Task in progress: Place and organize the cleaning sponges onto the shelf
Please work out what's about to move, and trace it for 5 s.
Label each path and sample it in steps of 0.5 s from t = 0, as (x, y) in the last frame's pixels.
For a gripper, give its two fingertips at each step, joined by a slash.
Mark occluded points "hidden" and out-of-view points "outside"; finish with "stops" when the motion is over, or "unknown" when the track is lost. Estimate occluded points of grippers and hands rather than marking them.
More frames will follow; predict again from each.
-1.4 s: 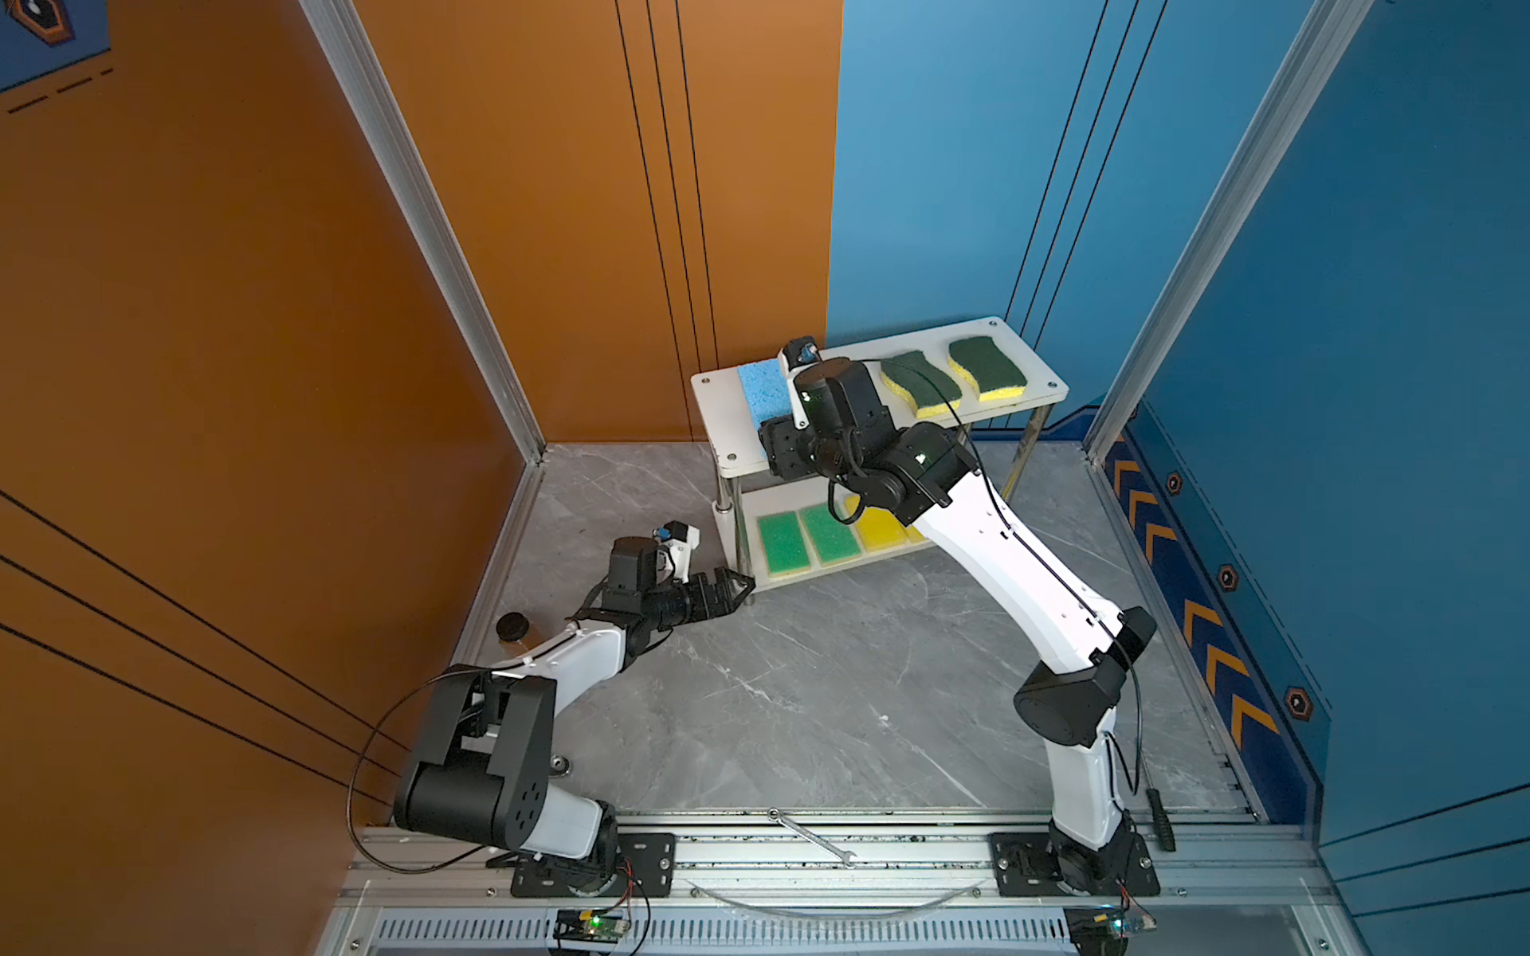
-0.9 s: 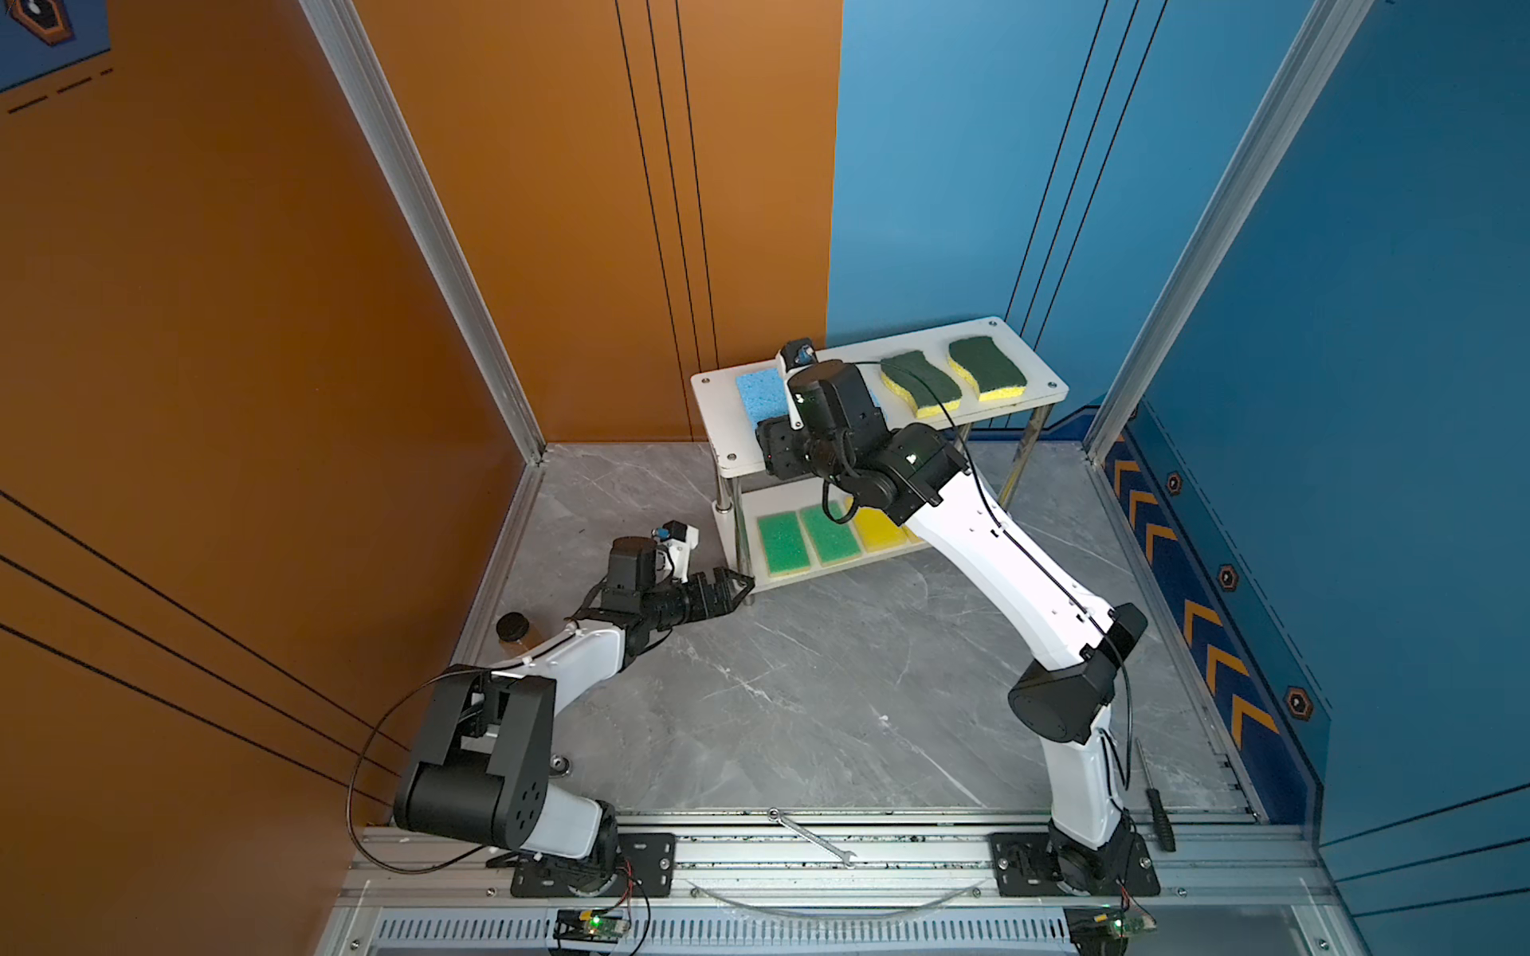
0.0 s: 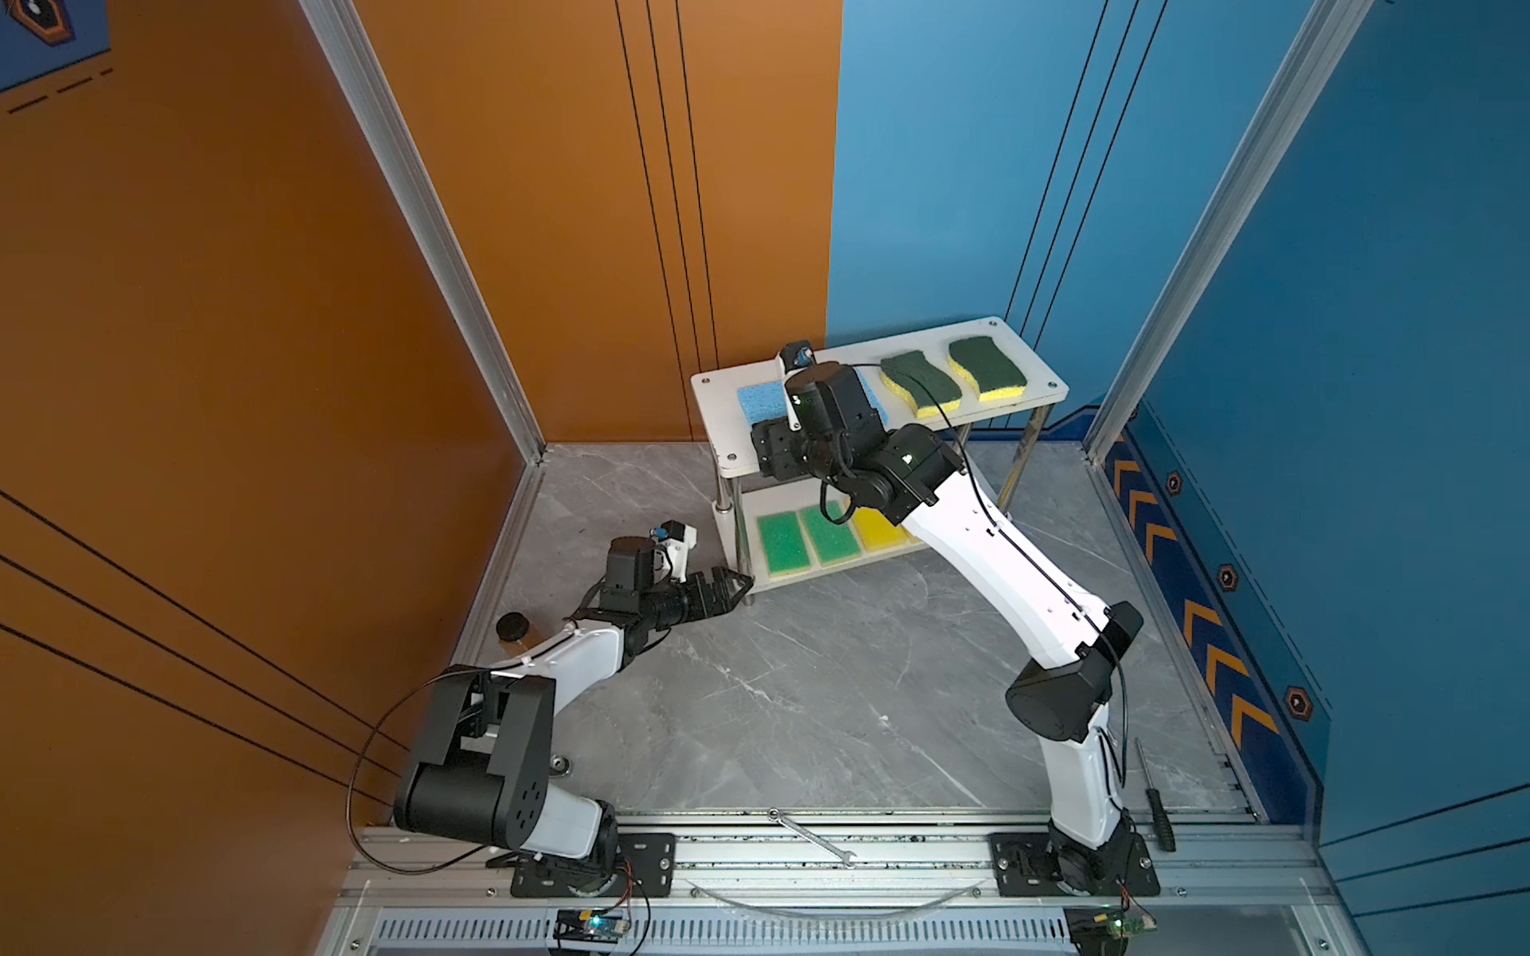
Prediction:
left gripper: (753, 578)/(739, 600) (753, 578)/(738, 599) (751, 576)/(736, 597) (748, 574)/(731, 600) (727, 557)/(713, 593) (700, 534)/(694, 579) (679, 517)/(681, 566) (674, 514)/(675, 566) (669, 520)/(671, 569) (665, 550)/(669, 595) (663, 558)/(668, 603)
right gripper: (753, 425)/(763, 468) (750, 424)/(760, 470) (758, 418)/(772, 468) (820, 428)/(839, 478) (945, 474)/(957, 521) (1008, 516)/(1015, 560) (992, 535)/(998, 576) (979, 551)/(983, 591) (976, 569)/(977, 608) stops

